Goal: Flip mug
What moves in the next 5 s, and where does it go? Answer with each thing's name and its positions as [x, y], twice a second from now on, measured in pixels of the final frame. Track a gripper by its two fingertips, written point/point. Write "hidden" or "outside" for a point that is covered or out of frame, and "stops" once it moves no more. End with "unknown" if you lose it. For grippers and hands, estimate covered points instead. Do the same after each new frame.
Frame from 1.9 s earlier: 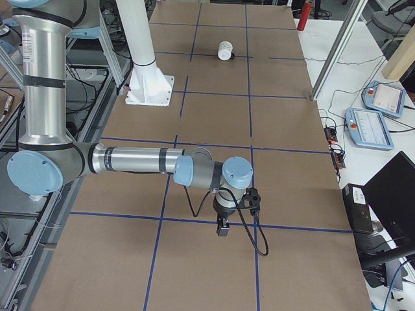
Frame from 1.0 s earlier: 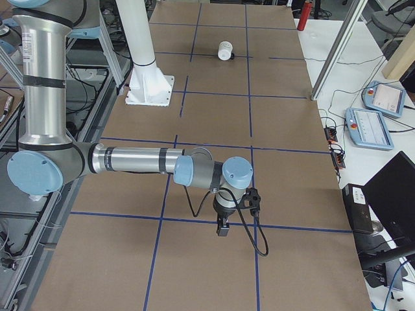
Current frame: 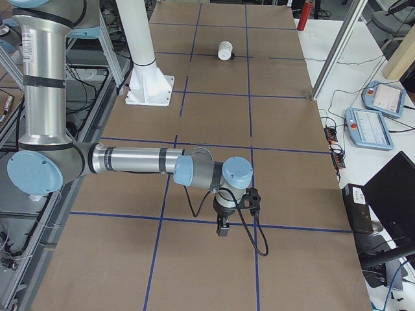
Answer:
white mug: [225, 51] [225, 51] [225, 51] [225, 51] [225, 51] [225, 51] [225, 51] [226, 50] [229, 53] [233, 58] [232, 65]
robot's left gripper: outside [247, 12]/[244, 15] [235, 29]/[232, 27] [227, 44]/[224, 40] [224, 49]/[222, 45] [224, 52]/[223, 48] [223, 51]/[223, 49] [223, 49]/[223, 49] [226, 51]/[226, 51] [234, 58]/[234, 58] [234, 67]/[234, 67]

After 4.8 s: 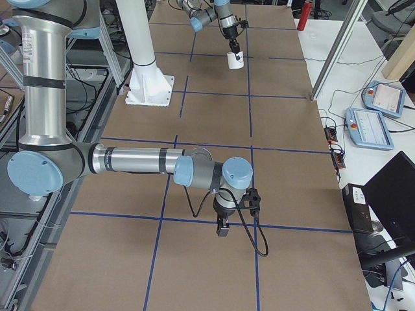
white mug: [235, 60] [228, 71] [221, 81] [218, 84] [216, 87] stops
robot's left gripper: [236, 62]/[236, 62] [230, 74]/[230, 75] [221, 87]/[222, 87] [218, 91]/[218, 91] [217, 91]/[218, 93] [218, 80]/[221, 88] [233, 51]/[233, 59] [249, 21]/[247, 28] [241, 5]/[239, 11] outside/[230, 2] outside/[229, 1]

